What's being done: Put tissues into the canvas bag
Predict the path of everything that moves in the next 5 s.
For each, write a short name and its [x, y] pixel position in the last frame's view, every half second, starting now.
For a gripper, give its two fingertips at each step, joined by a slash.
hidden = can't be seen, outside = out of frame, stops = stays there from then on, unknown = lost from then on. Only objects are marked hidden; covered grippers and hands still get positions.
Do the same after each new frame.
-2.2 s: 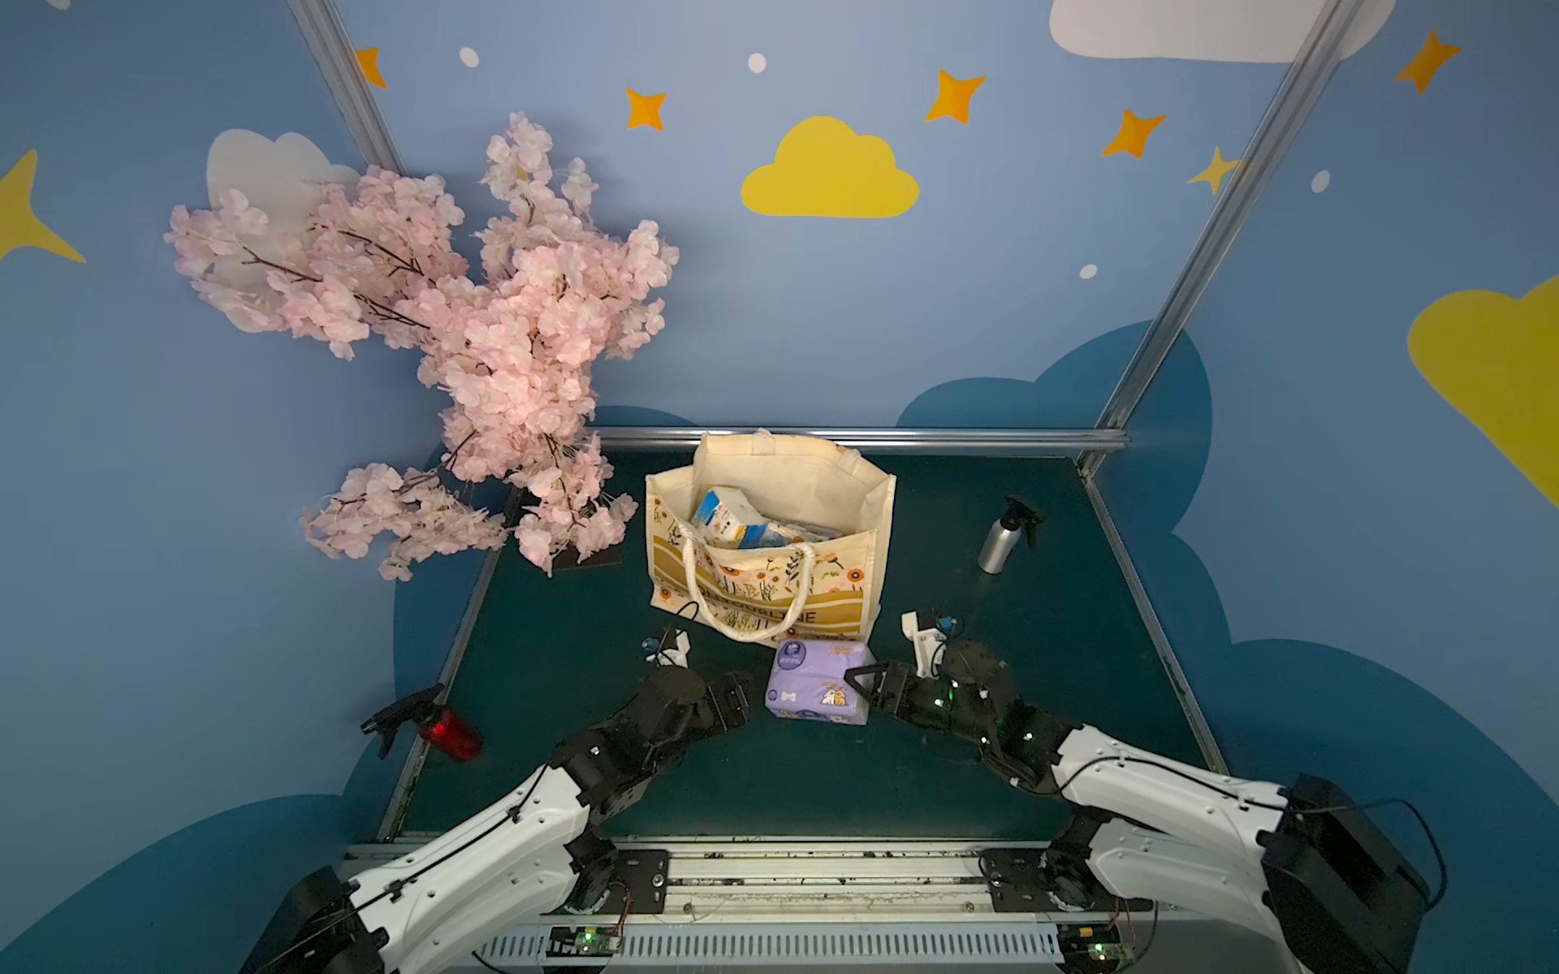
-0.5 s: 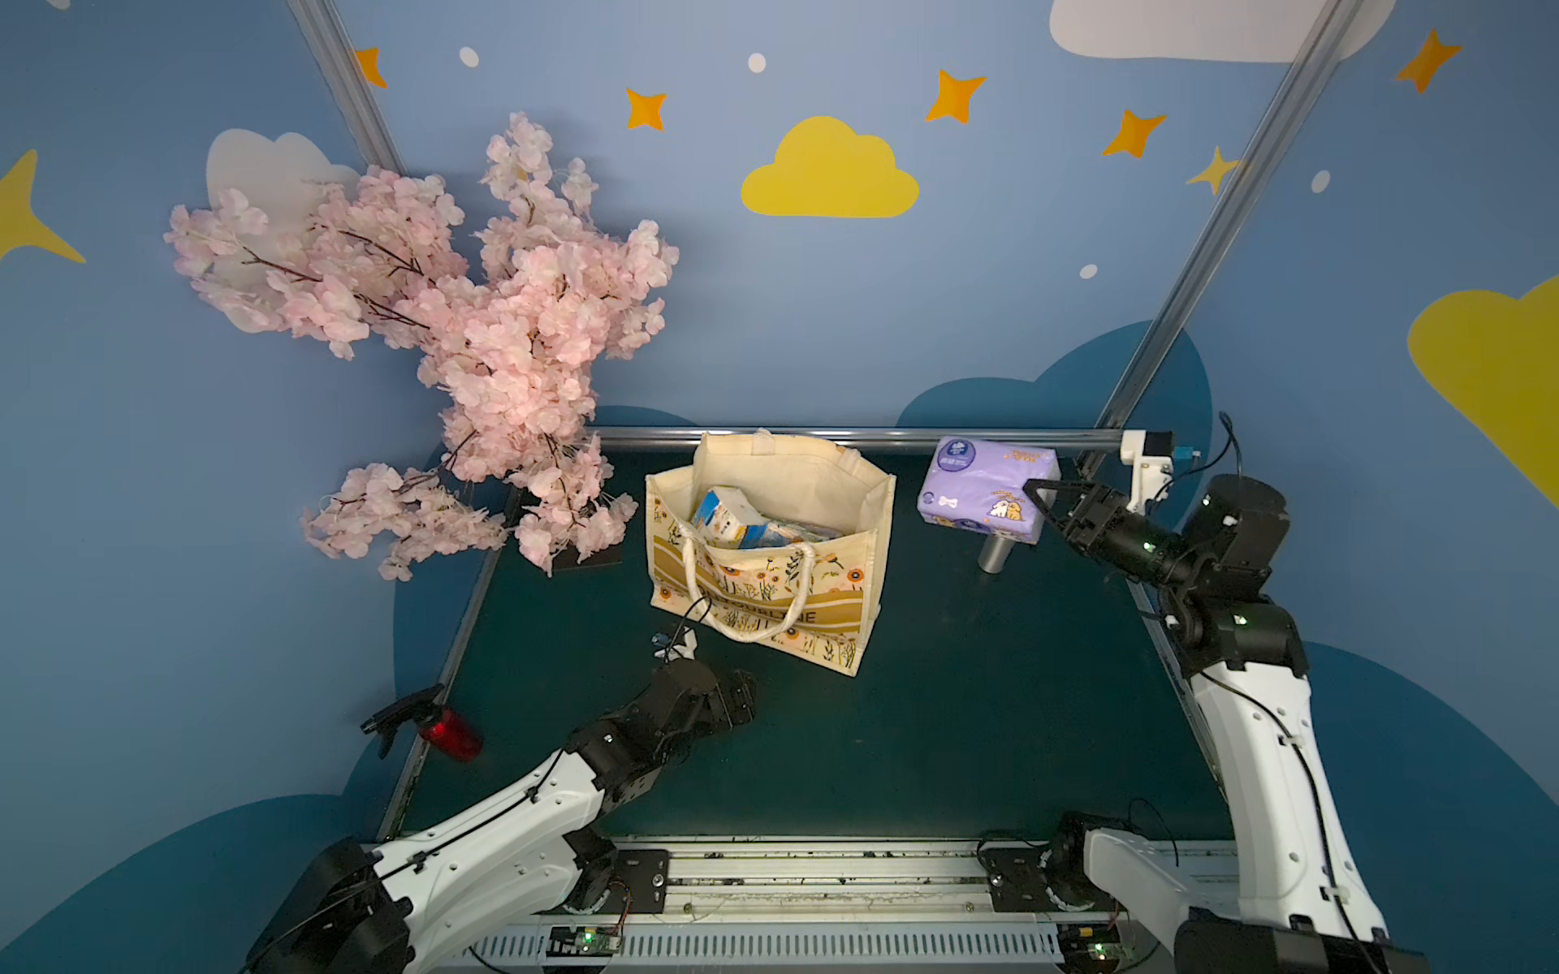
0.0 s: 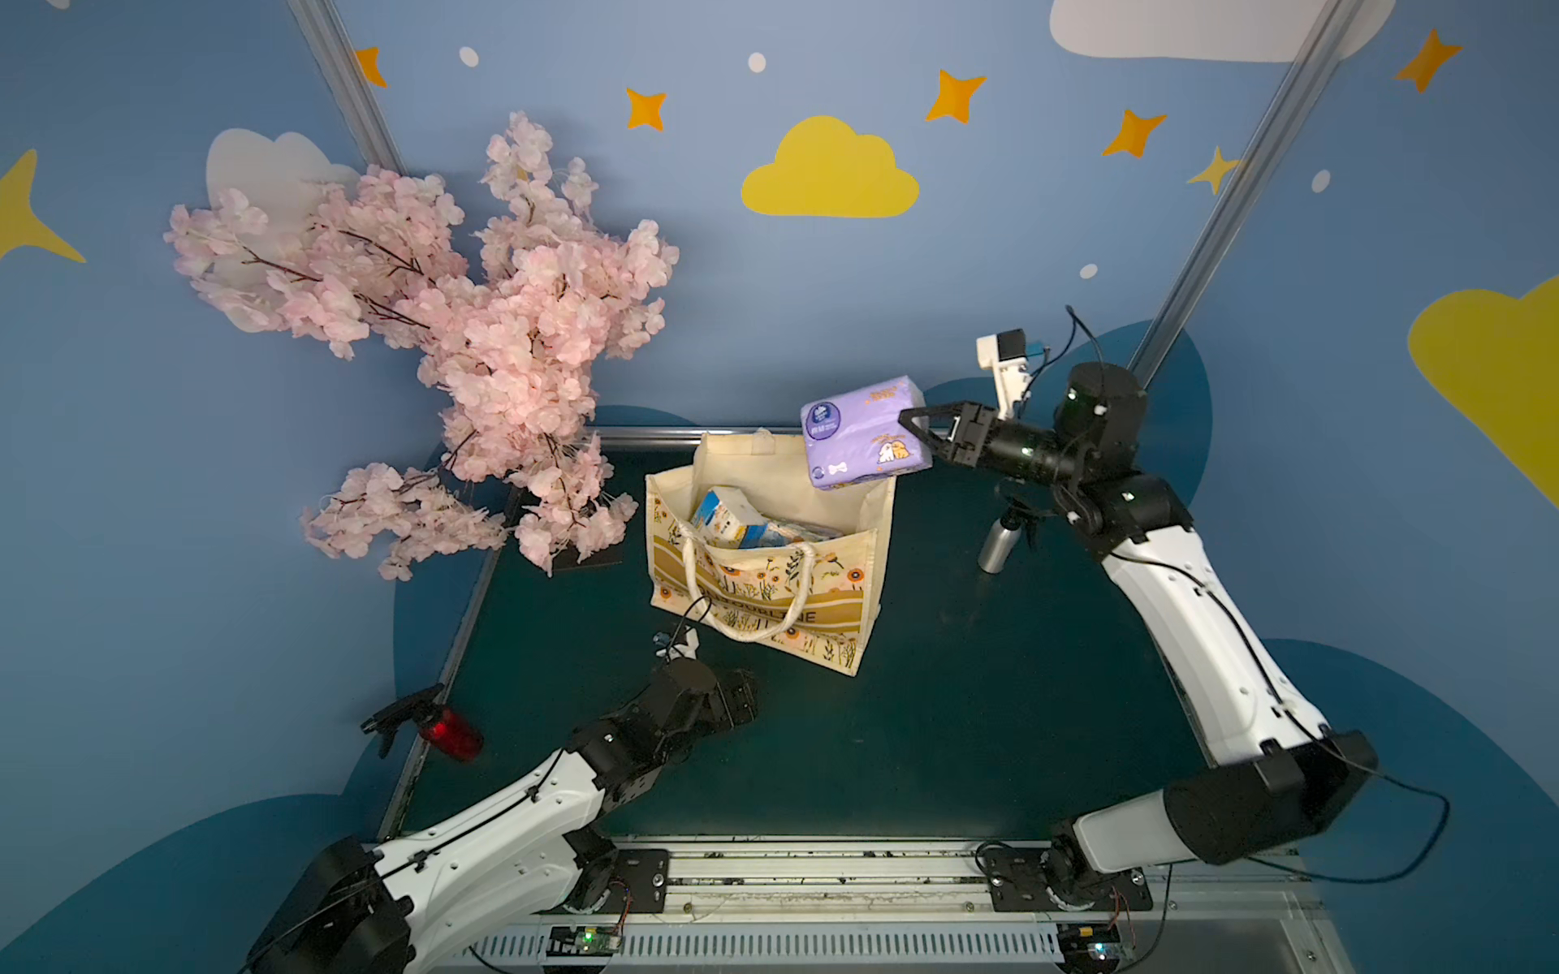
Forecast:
purple tissue pack: [865, 433] [765, 497] hidden hidden hidden hidden hidden hidden [777, 519] [765, 524] [755, 533]
floral canvas bag: [770, 550] [770, 550] [777, 540] [784, 530] [792, 522] [800, 513] [798, 515] [793, 520] [766, 553] [741, 571] [731, 577]
left gripper: [758, 709]/[750, 679] [760, 709]/[750, 679] [755, 705]/[745, 672] [754, 675]/[744, 640] [755, 627]/[746, 592] [757, 579]/[748, 543] [755, 558]/[745, 524] [751, 556]/[739, 524] [728, 602]/[715, 573] [687, 644]/[676, 619] [658, 643]/[646, 621]
right gripper: [899, 416]/[911, 438] [779, 419]/[784, 429] [774, 445]/[779, 455] [795, 449]/[799, 459] [832, 437]/[837, 448] [869, 426]/[874, 438] [858, 434]/[865, 444] [835, 440]/[840, 449] [766, 542]/[774, 553] [722, 663]/[734, 675] [709, 721]/[726, 735]

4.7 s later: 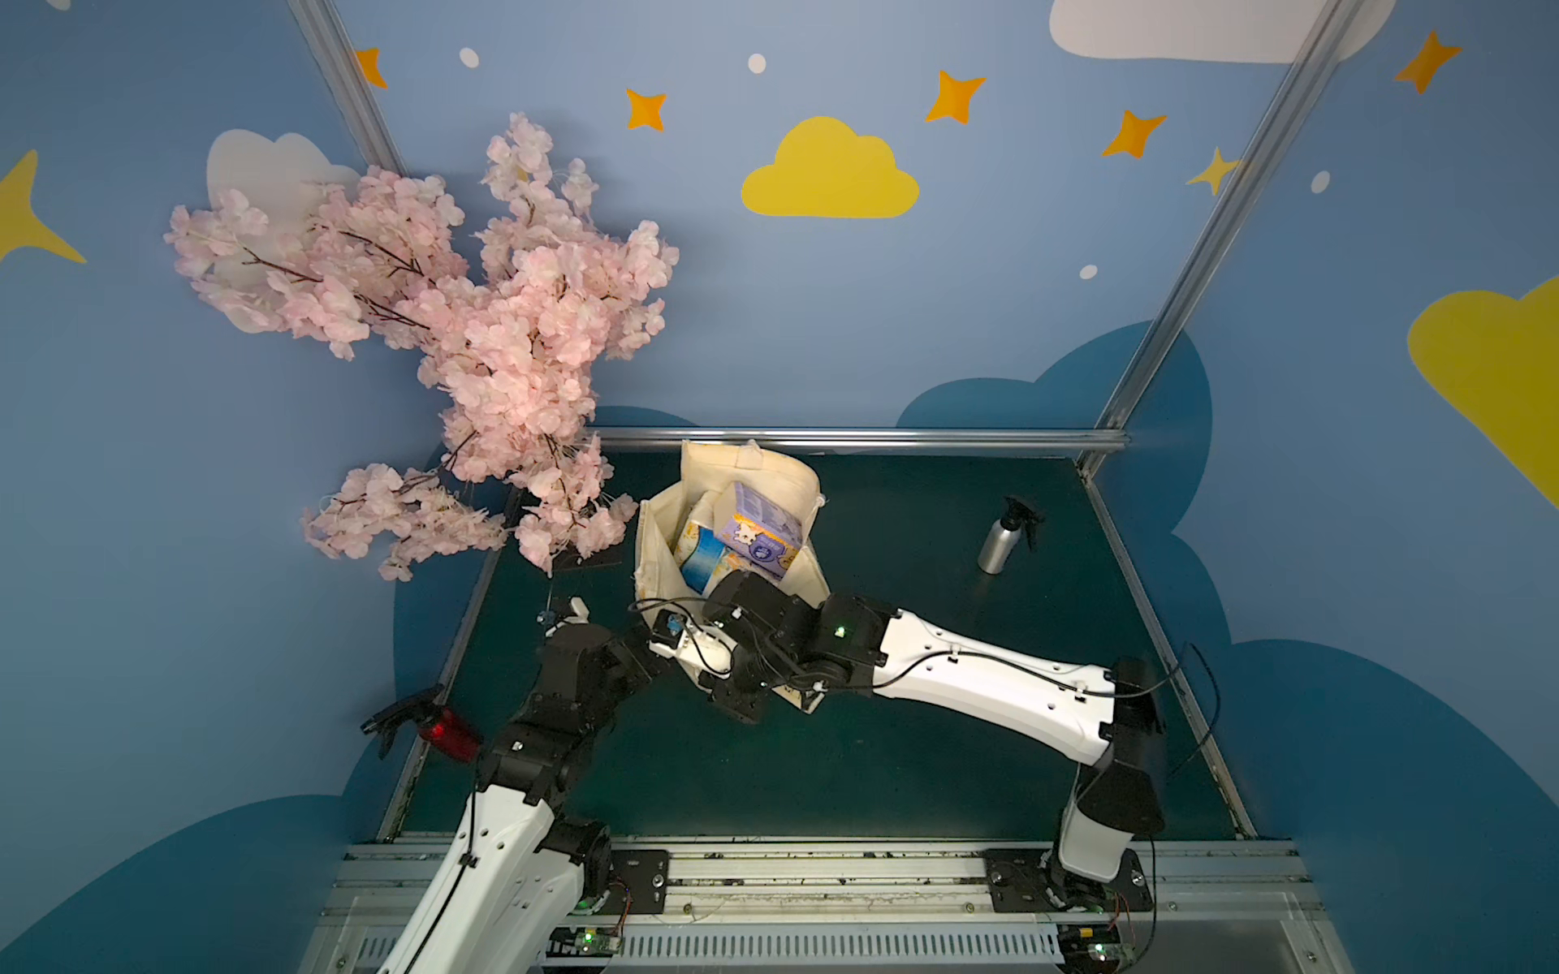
purple tissue pack: [758, 528] [755, 533] [755, 534] [754, 543] [748, 558] [738, 565] [738, 565] [741, 565] [800, 521] [816, 517] [825, 510]
floral canvas bag: [733, 572] [732, 577] [732, 578] [725, 586] [715, 598] [714, 601] [714, 601] [719, 601] [768, 530] [802, 528] [809, 528]
left gripper: [670, 655]/[660, 633] [663, 640]/[649, 617] [676, 637]/[662, 612] [674, 650]/[663, 625] [656, 671]/[645, 646] [650, 679]/[638, 655] [660, 679]/[650, 655] [665, 670]/[658, 653] [704, 557]/[698, 543] [735, 505]/[732, 491] [731, 524]/[725, 503]
right gripper: [714, 699]/[728, 711] [709, 721]/[726, 735] [706, 724]/[723, 738] [712, 736]/[730, 749] [758, 697]/[779, 717] [833, 572]/[857, 609] [772, 494]/[782, 511] [755, 504]/[765, 514] [819, 442]/[827, 451] [844, 464]/[853, 476] [866, 489]/[877, 512]

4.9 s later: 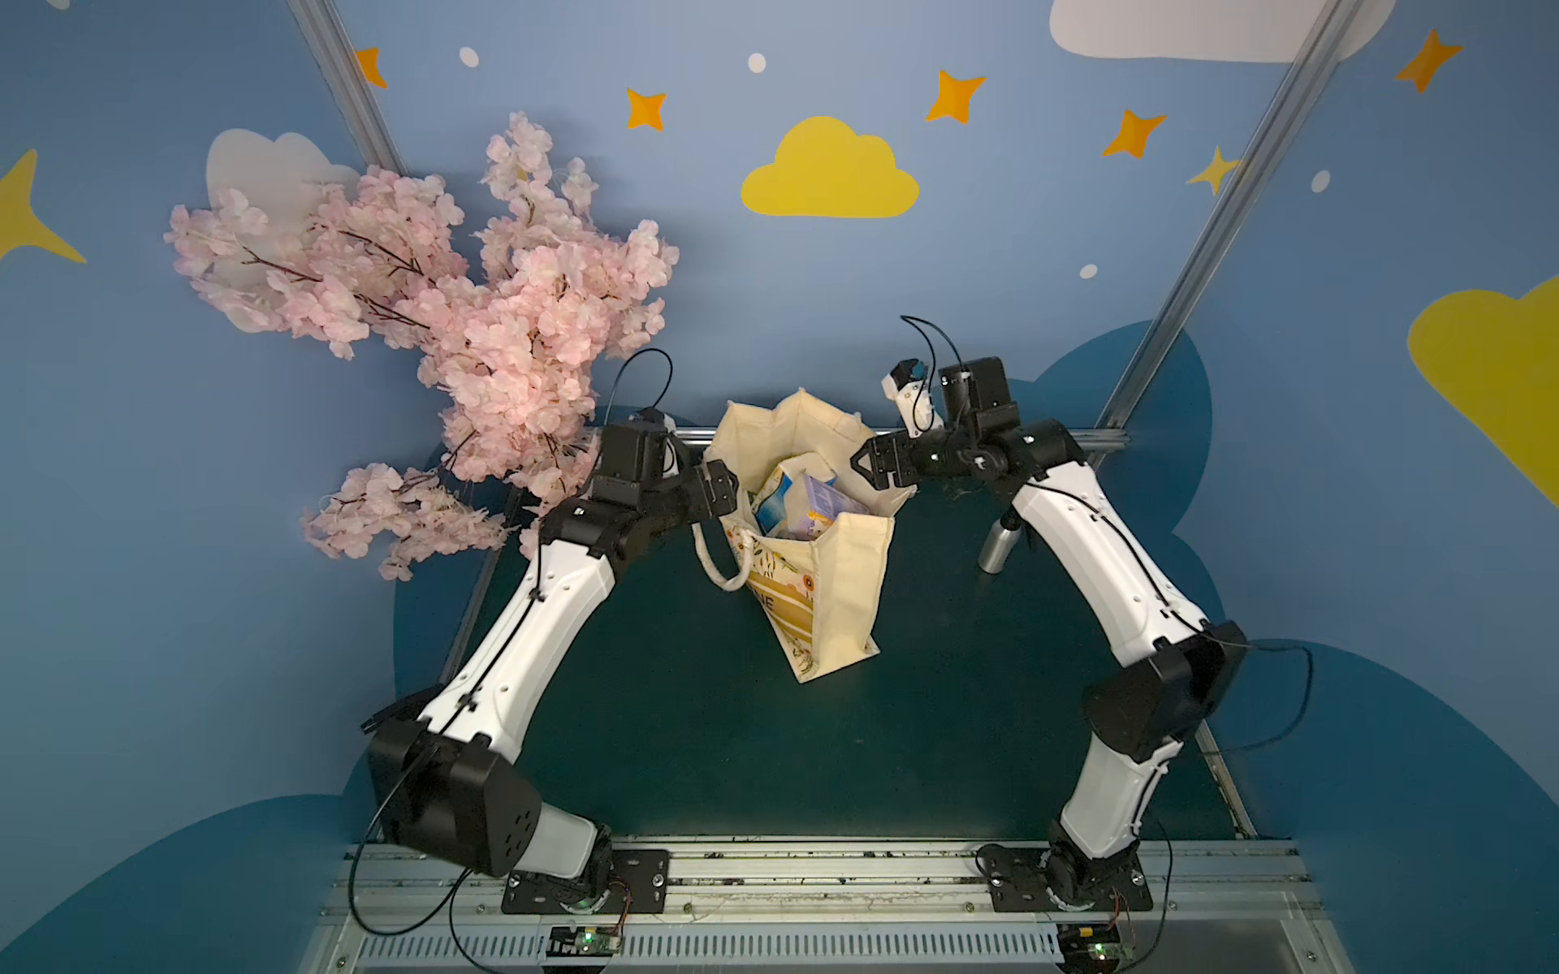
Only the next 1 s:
left gripper: [741, 497]/[736, 477] [693, 634]/[682, 604] [652, 631]/[642, 601]
right gripper: [850, 458]/[862, 480] [932, 615]/[937, 641] [971, 616]/[974, 644]

